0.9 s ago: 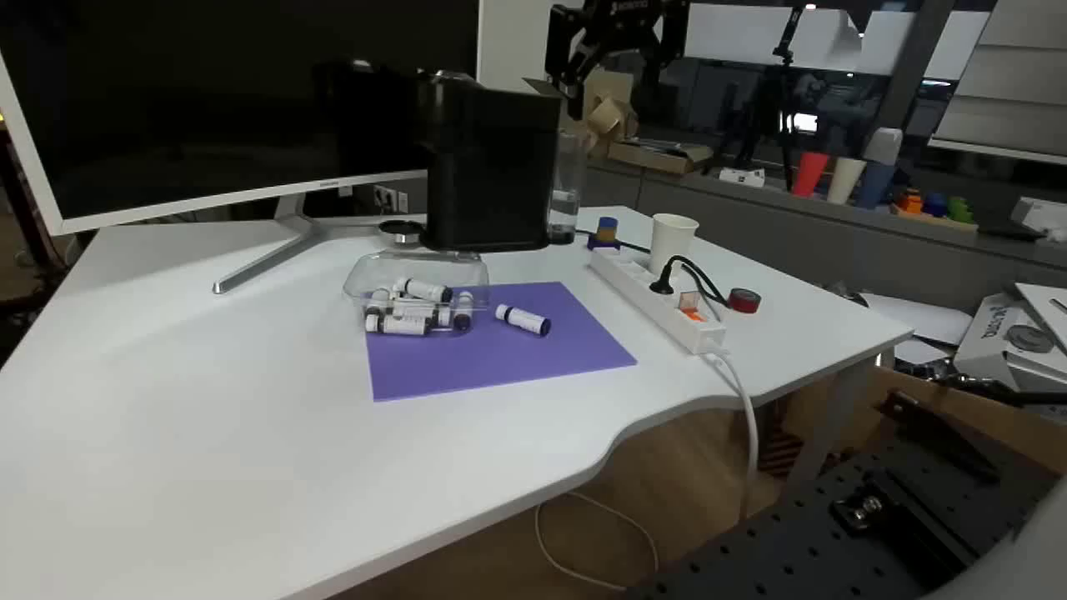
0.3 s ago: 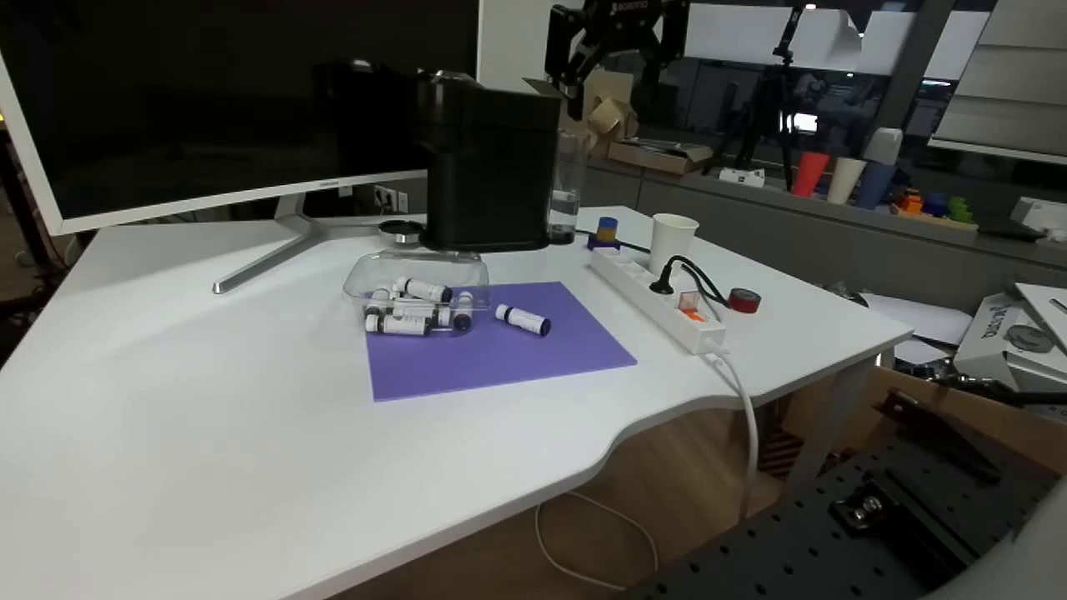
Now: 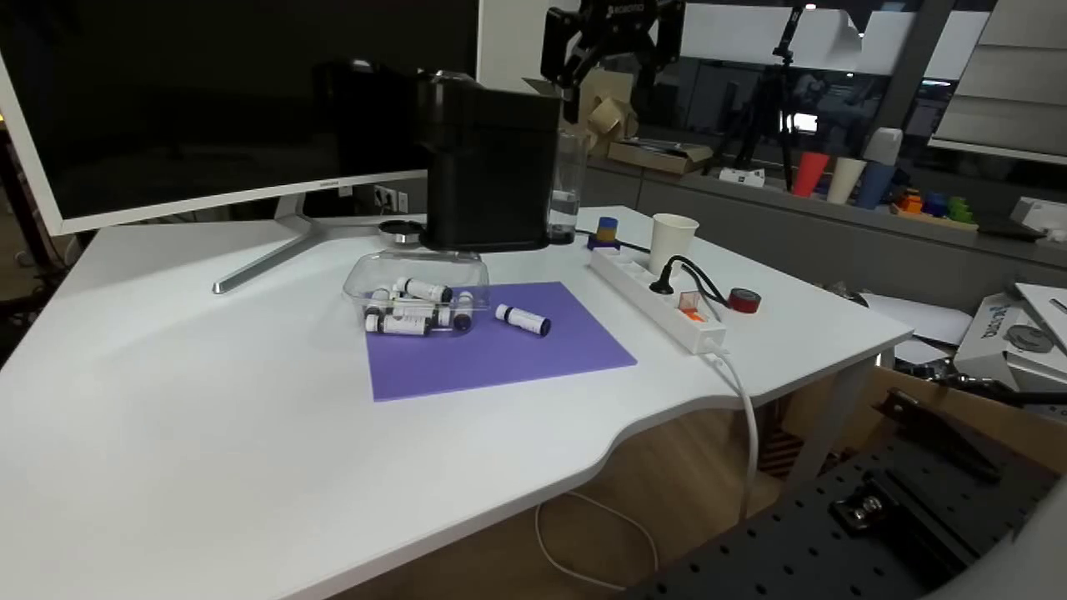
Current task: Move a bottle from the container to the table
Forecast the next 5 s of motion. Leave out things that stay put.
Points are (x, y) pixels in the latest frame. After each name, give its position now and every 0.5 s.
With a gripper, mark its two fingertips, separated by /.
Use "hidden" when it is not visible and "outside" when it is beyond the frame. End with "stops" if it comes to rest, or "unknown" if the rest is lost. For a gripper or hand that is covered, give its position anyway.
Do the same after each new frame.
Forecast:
small white bottle with dark base: (423, 290) (423, 290) (423, 290) (423, 290) (423, 290) (423, 290) (425, 290) (434, 282) (457, 258) (505, 252) (560, 257)
black two-finger gripper: (570, 122)/(642, 113) (473, 177)/(539, 167) (432, 204)/(497, 193) (427, 224)/(490, 211) (405, 266)/(465, 247) (381, 290)/(438, 268) (382, 298)/(427, 279) (400, 288)/(423, 275) (426, 262)/(442, 251) (475, 256)/(489, 245) (528, 262)/(544, 250)

